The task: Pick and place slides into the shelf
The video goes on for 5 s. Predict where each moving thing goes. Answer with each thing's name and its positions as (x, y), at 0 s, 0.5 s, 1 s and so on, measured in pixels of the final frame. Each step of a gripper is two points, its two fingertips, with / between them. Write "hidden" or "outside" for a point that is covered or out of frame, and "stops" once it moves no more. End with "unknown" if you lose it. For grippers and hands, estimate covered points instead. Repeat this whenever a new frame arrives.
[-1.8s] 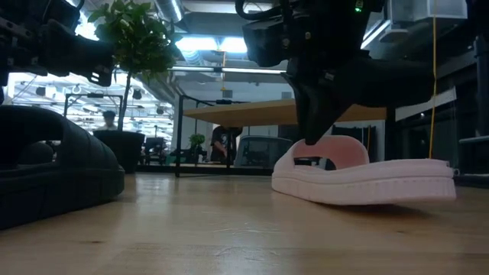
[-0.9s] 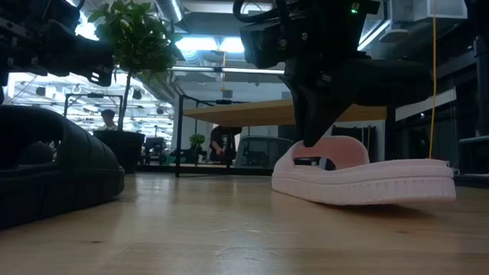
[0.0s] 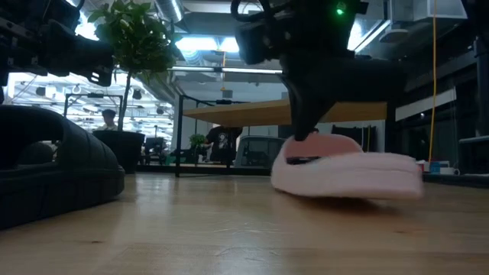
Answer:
pink slide sandal: (345, 170) (288, 103) (253, 38) (256, 44) (256, 64) (264, 79) (267, 84) (270, 86) (271, 87) (267, 87) (263, 88)
robot's right gripper: (295, 136)/(295, 136) (264, 75)/(264, 75) (255, 6)/(255, 6) (255, 24)/(255, 24) (257, 42)/(257, 42) (263, 58)/(263, 58) (267, 68)/(267, 68) (269, 74)/(269, 74) (267, 76)/(267, 76) (259, 76)/(259, 76) (258, 78)/(260, 74)

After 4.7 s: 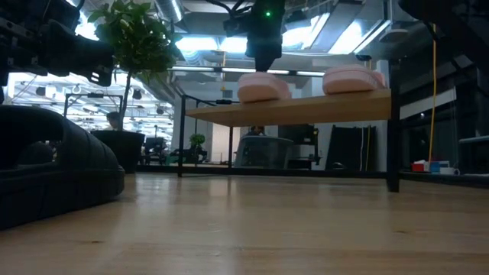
robot's left gripper: (113, 52)/(113, 52) (113, 52)/(113, 52) (116, 52)/(116, 52) (119, 50)/(119, 50) (120, 45)/(120, 45) (121, 41)/(121, 41) (121, 39)/(121, 39) (147, 18)/(147, 18) (206, 37)/(206, 37) (254, 61)/(254, 61) (264, 54)/(264, 54)
robot's right gripper: (259, 77)/(259, 75) (259, 75)/(260, 71) (266, 31)/(266, 30) (291, 27)/(292, 27) (307, 5)/(307, 5) (258, 12)/(258, 12) outside outside (385, 22)/(384, 22) (428, 33)/(427, 33) outside

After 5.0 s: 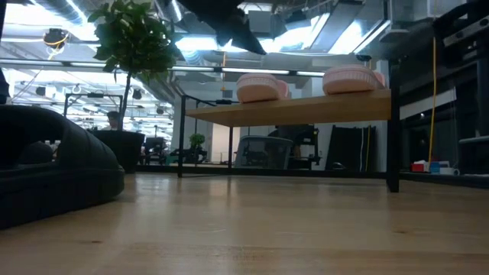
pink slide sandal: (263, 88) (263, 88) (263, 88) (263, 88) (263, 88) (262, 87) (265, 85) (274, 81) (283, 76) (286, 72) (291, 75)
robot's left gripper: (264, 54)/(264, 54) (260, 58)/(260, 58) (257, 60)/(256, 64) (261, 86)/(259, 91) (262, 84)/(261, 89) (263, 84)/(263, 86) (270, 76)/(270, 76) (282, 58)/(282, 58) (286, 58)/(286, 58) (285, 61)/(285, 61) (290, 59)/(290, 59)
robot's right gripper: outside outside outside outside outside outside outside outside outside (456, 3)/(455, 3) outside

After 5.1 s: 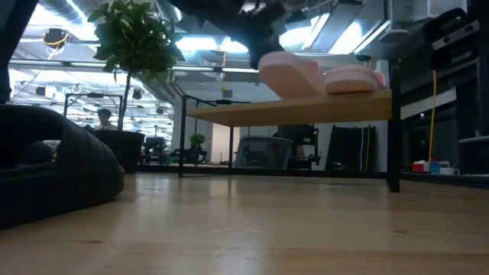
pink slide sandal: (293, 76) (298, 81) stops
robot's left gripper: (293, 66)/(293, 66) (302, 72)/(302, 72) (306, 78)/(306, 78) (309, 76)/(309, 76) (309, 76)/(309, 77) (309, 77)/(309, 77) (309, 77)/(309, 78) (312, 72)/(312, 76) (302, 50)/(304, 55) (264, 7)/(264, 7) (216, 19)/(214, 19)

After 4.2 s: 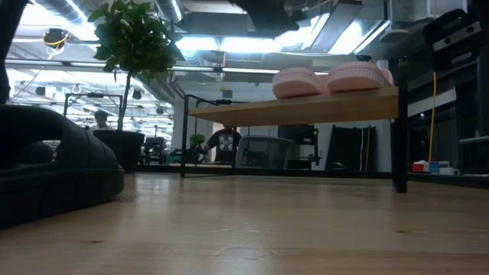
robot's left gripper: (295, 25)/(297, 29) (248, 4)/(245, 3) (198, 23)/(194, 23) (160, 36)/(152, 35) outside outside outside outside outside outside outside

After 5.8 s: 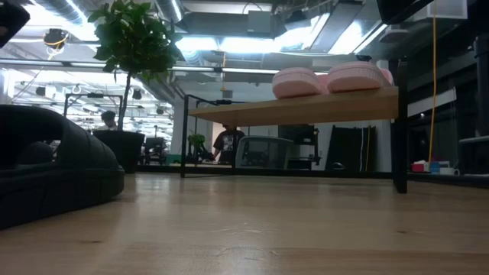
black slide sandal: (55, 168) (55, 168) (53, 168) (56, 167) (70, 168) (85, 169) (93, 169) (94, 169) (95, 169) (98, 169) (100, 168)
robot's left gripper: outside outside outside (10, 118)/outside (76, 125)/(55, 132) (91, 131)/(73, 138) (86, 134)/(67, 142) (86, 136)/(68, 144) (108, 137)/(96, 144) (111, 136)/(96, 143) (104, 139)/(102, 140)

